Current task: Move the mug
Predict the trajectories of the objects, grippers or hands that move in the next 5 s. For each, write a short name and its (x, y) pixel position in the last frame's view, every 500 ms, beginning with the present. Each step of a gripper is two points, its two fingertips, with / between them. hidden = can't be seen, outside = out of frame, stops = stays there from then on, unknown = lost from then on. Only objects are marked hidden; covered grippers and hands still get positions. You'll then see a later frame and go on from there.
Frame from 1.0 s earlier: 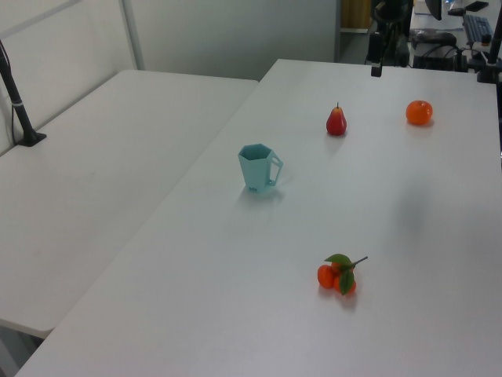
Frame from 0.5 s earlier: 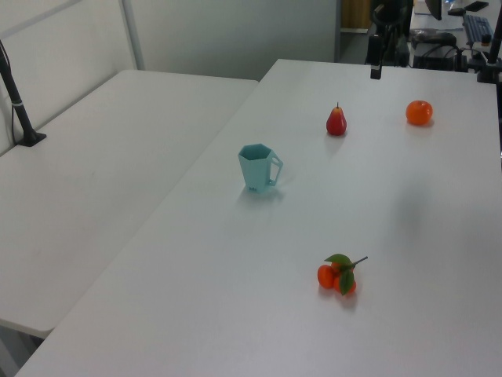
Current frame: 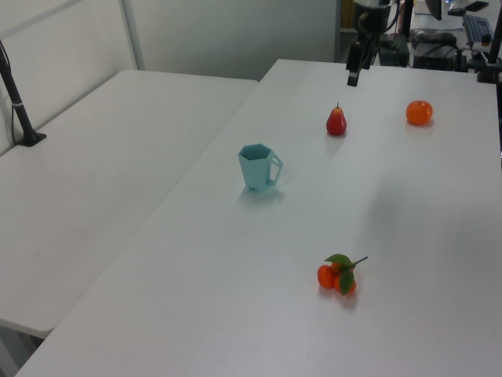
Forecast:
light blue hexagonal mug: (259, 167) (259, 167) (259, 167) (259, 167) (259, 167) (259, 167) (258, 165) (275, 141) (323, 125) (358, 150) (369, 161)
gripper: (364, 69)/(352, 85) (329, 99)/(319, 116) (302, 130)/(293, 147) (293, 154)/(282, 170) (284, 167)/(276, 179) (278, 169)/(272, 178) (277, 170)/(274, 175) (289, 143)/(285, 148) (345, 124)/(341, 129) (379, 150)/(375, 155) (388, 156)/(383, 164)

